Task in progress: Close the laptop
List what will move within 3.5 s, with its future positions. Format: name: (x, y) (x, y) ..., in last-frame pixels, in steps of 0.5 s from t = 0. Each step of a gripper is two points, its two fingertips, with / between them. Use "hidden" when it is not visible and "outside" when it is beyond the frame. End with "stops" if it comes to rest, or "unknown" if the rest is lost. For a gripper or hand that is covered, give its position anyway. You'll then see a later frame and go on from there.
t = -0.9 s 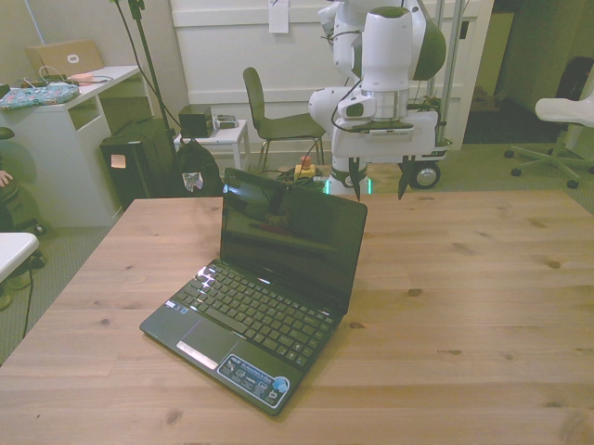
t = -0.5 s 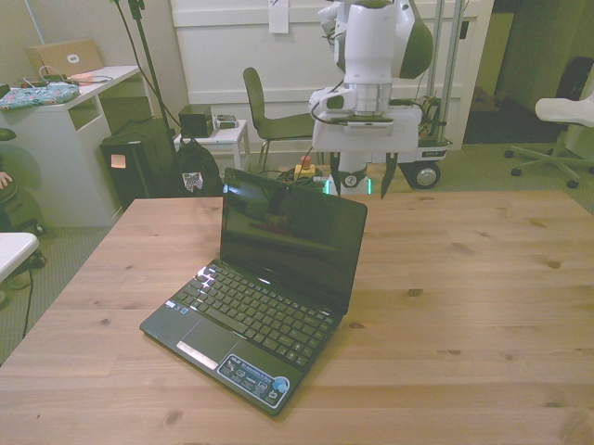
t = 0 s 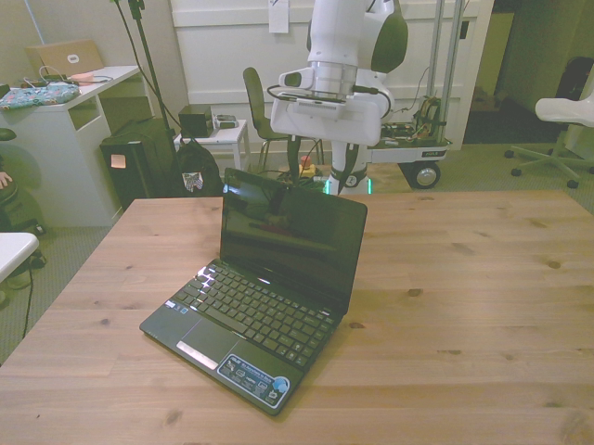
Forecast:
black ASUS laptop: (264, 291) (264, 291) (264, 291) (263, 291) (257, 296) (244, 320) (241, 332) (242, 334)
robot gripper: (295, 187)/(339, 194) (277, 190)/(321, 197) (275, 190)/(312, 197) (276, 190)/(292, 194) (240, 200)/(245, 202) (197, 247)/(201, 248) (192, 291)/(196, 292) (192, 286)/(196, 287)

